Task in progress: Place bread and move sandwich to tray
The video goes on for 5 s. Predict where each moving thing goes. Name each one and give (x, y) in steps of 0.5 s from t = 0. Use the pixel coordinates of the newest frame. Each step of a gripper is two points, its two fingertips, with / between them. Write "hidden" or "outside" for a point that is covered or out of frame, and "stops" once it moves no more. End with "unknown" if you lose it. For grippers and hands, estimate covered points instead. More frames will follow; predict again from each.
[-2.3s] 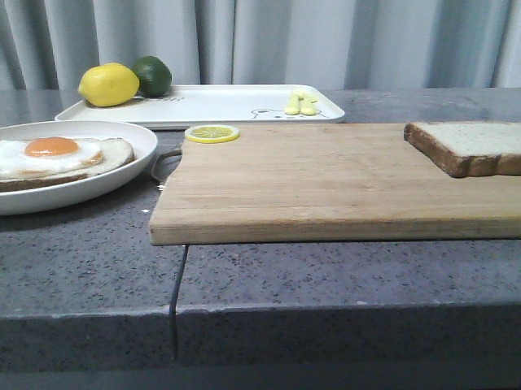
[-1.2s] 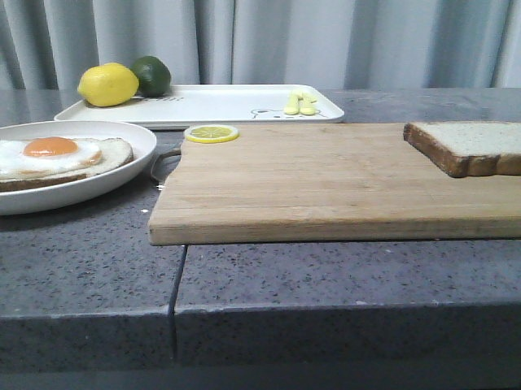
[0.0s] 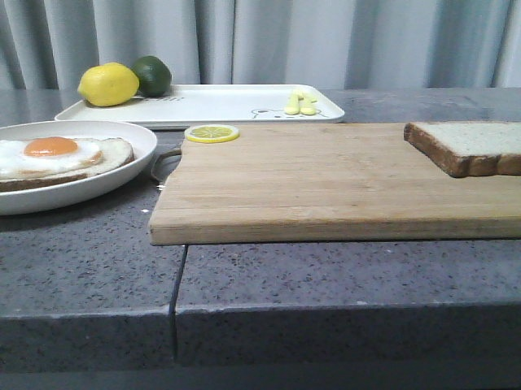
plain bread slice: (474, 148) (472, 148) (462, 146) hidden hidden hidden hidden (104, 31) (68, 107) (62, 129) (63, 130)
robot's right gripper: outside outside outside outside outside outside outside outside/(203, 4) (121, 80)/(128, 89) (120, 111)/(131, 123) (102, 61)/(136, 101)

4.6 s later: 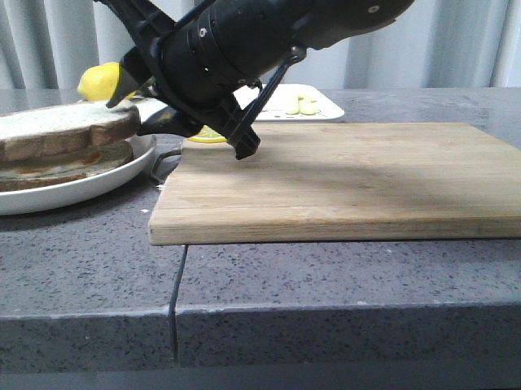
robot's right gripper: (116, 106)/(135, 127) (104, 35)/(138, 77) outside outside outside outside outside outside stops

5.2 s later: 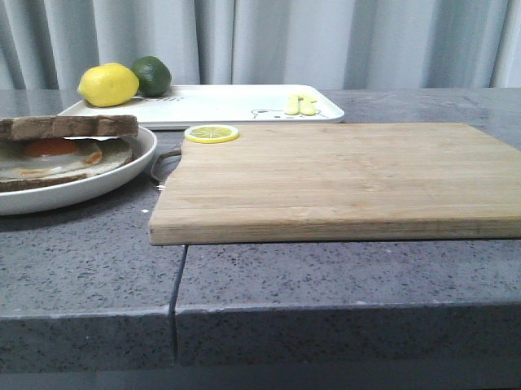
plain bread slice: (65, 128) (65, 128) (65, 128) (65, 128) (65, 128) (65, 128) (65, 128) (69, 126) (65, 105) (70, 51) (127, 31)
round white plate: (59, 167) (59, 167) (59, 167) (59, 167) (59, 167) (59, 167) (59, 167) (63, 166) (58, 146) (66, 93) (118, 68)
fried egg: (47, 156) (47, 156) (47, 156) (47, 156) (47, 156) (47, 156) (47, 156) (52, 155) (46, 134) (53, 81) (114, 57)
egg-topped bread slice: (59, 166) (59, 166) (59, 166) (59, 166) (59, 166) (59, 166) (59, 166) (63, 164) (57, 144) (64, 91) (120, 66)

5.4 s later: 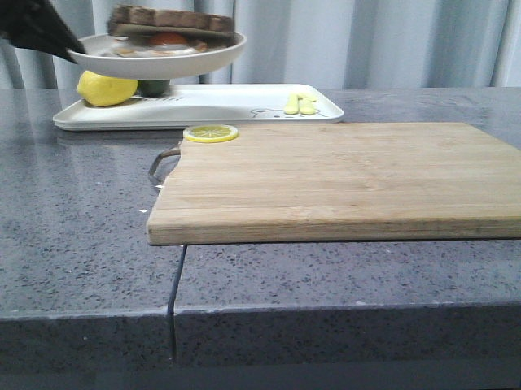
plain bread slice: (172, 23) (201, 36) (205, 57) (203, 60) (205, 70) (207, 76) stops
round white plate: (158, 56) (188, 65) (194, 84) (193, 86) (199, 94) (202, 98) stops
fried egg: (162, 46) (191, 57) (197, 76) (196, 78) (202, 88) (204, 93) stops
egg-topped bread slice: (164, 54) (194, 63) (199, 81) (199, 83) (204, 93) (206, 97) stops
robot's left gripper: (79, 57)/(80, 56) (132, 66)/(133, 65) (138, 90)/(139, 89) (136, 85)/(136, 84) (148, 102)/(149, 101) (147, 101)/(147, 100) (146, 100)/(147, 100) (141, 102)/(153, 90) (132, 106)/(144, 92) (106, 7)/outside outside

